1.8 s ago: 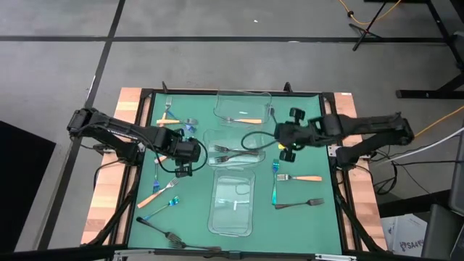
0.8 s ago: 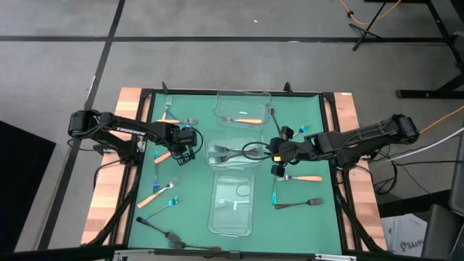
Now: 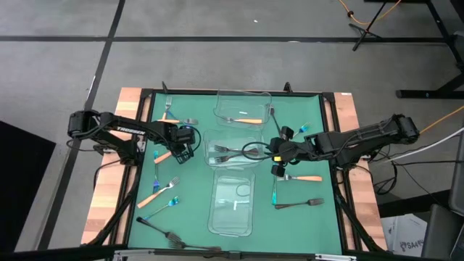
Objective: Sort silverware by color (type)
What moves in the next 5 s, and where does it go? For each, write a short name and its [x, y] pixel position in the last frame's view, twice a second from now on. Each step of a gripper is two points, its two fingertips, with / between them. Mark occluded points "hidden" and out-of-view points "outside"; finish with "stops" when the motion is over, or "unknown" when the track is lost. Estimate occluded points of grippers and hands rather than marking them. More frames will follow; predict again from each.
wooden-handled fork: [174, 152] [173, 153] [173, 153] [173, 153] [173, 153] [174, 154] [174, 154] [174, 154] [175, 153] [181, 148] [192, 133]
robot's left gripper: [179, 147]/[181, 150] [180, 147]/[181, 150] [180, 148]/[181, 150] [181, 149]/[181, 149] [181, 150]/[181, 150] [185, 146]/[185, 146] [179, 147]/[181, 150] [179, 148]/[182, 151] [180, 149]/[181, 149] [188, 144]/[188, 145] [195, 123]/[196, 123]

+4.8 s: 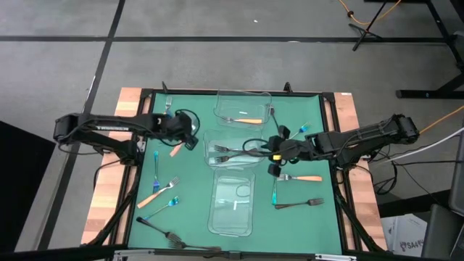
wooden-handled fork: [184, 140] [206, 120] [224, 121] [234, 122] [235, 126] [235, 126] [235, 128] [236, 130] [239, 128] [245, 106] [252, 81]
robot's left gripper: [191, 131]/[191, 131] [214, 113]/[214, 113] [228, 114]/[228, 115] [235, 116]/[236, 116] [236, 120]/[237, 121] [236, 120]/[237, 120] [236, 121]/[237, 121] [237, 122]/[237, 123] [236, 129]/[238, 133] [232, 145]/[234, 149] [231, 149]/[233, 154]
robot's right gripper: [260, 152]/[261, 148] [250, 142]/[252, 138] [243, 137]/[245, 133] [234, 138]/[239, 128] [232, 135]/[238, 125] [230, 136]/[235, 128] [232, 133]/[232, 132] [232, 133]/[232, 132] [237, 129]/[237, 129] [246, 108]/[246, 108] [255, 90]/[256, 90]

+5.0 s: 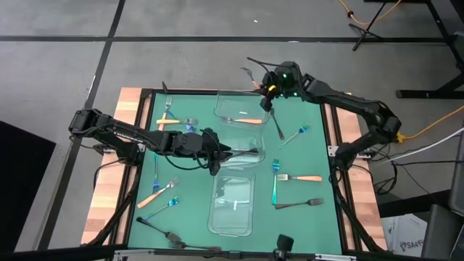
wooden-handled fork: [252, 80] [245, 93] [244, 99] [244, 99] [244, 99] [244, 99] [244, 99] [243, 103] [243, 107] stops
robot's left gripper: [231, 149]/[233, 154] [231, 149]/[233, 154] [231, 149]/[232, 153] [231, 149]/[232, 153] [231, 149]/[232, 153] [231, 149]/[232, 153] [231, 149]/[232, 153] [231, 149]/[232, 154] [231, 149]/[232, 154] [230, 147]/[232, 152] [213, 130]/[215, 135]
robot's right gripper: [255, 90]/[256, 90] [251, 103]/[251, 103] [250, 108]/[250, 108] [250, 109]/[250, 108] [251, 108]/[251, 107] [250, 107]/[250, 106] [250, 107]/[250, 106] [250, 107]/[250, 105] [249, 108]/[250, 104] [249, 108]/[250, 103] [244, 99]/[245, 94]

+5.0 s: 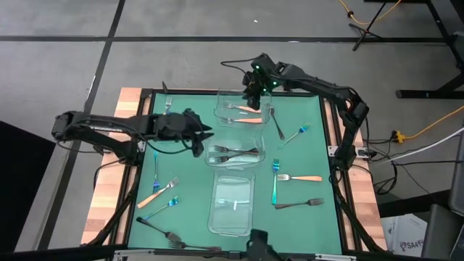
robot's left gripper: [211, 129]/[213, 134] [192, 125]/[194, 130] [183, 128]/[185, 132] [176, 133]/[179, 136] [180, 136]/[182, 139] [180, 136]/[182, 139] [179, 138]/[181, 141] [179, 139]/[182, 143] stops
robot's right gripper: [242, 99]/[243, 94] [229, 118]/[230, 112] [238, 140]/[238, 133] [254, 156]/[254, 148] [254, 157]/[254, 149] [254, 157]/[254, 149] [254, 157]/[254, 149] [262, 154]/[262, 147] [273, 149]/[274, 142] [282, 148]/[284, 141] [280, 153]/[282, 146]

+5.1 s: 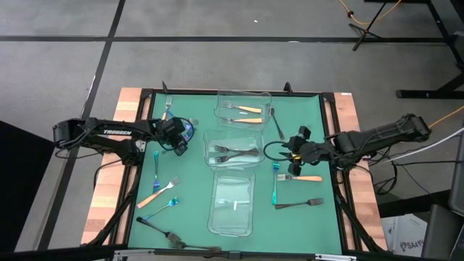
iridescent blue fork: [177, 142] [179, 141] [186, 138] [199, 143] [202, 157] [221, 175] [232, 192] [233, 203] stops
robot's left gripper: [181, 141]/[181, 141] [184, 140]/[184, 141] [192, 136]/[192, 136] [203, 139]/[203, 139] [206, 153]/[206, 153] [223, 170]/[223, 170] [240, 188]/[240, 188] [234, 198]/[234, 198] stops

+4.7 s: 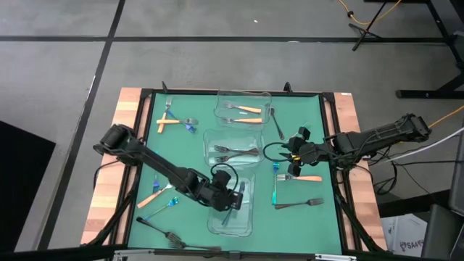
robot's left gripper: [238, 198]/[238, 198] [236, 199]/[237, 199] [236, 200]/[236, 200] [235, 199]/[237, 200] [238, 200]/[240, 201] [239, 189]/[240, 190] [236, 156]/[236, 158] [233, 134]/[234, 136] [232, 127]/[232, 129] [232, 131]/[233, 133] [232, 136]/[232, 138]
robot's right gripper: [280, 153]/[282, 147] [280, 153]/[282, 147] [280, 153]/[282, 147] [280, 153]/[282, 147] [280, 153]/[282, 147] [280, 153]/[282, 147] [282, 135]/[287, 131] [296, 121]/[302, 120] [298, 125]/[303, 126] [295, 132]/[300, 133] [292, 134]/[298, 135]

